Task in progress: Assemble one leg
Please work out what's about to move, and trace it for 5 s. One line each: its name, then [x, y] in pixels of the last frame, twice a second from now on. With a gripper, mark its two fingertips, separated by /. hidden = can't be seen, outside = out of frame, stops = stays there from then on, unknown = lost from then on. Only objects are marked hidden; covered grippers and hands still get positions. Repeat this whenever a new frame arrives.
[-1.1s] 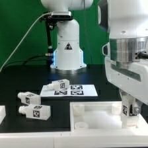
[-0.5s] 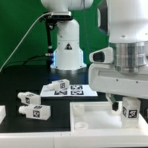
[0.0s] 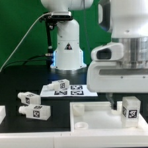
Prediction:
white table leg with markers: [131, 112] [131, 112] [130, 112] [130, 112] [130, 112] [128, 112] [125, 113] [124, 113] [125, 113] [126, 113] [126, 113]
white square tabletop: [107, 117] [107, 117] [107, 117] [107, 117] [107, 117] [105, 117] [103, 117] [103, 117] [103, 117] stops
gripper: [118, 109]/[147, 109] [124, 108]/[142, 108] [125, 107]/[136, 110] [126, 106]/[133, 111] [120, 104]/[147, 110] [118, 105]/[147, 106] [111, 111]/[133, 109] [118, 110]/[131, 111] [120, 109]/[130, 112] [122, 108]/[130, 112] [124, 108]/[127, 113]

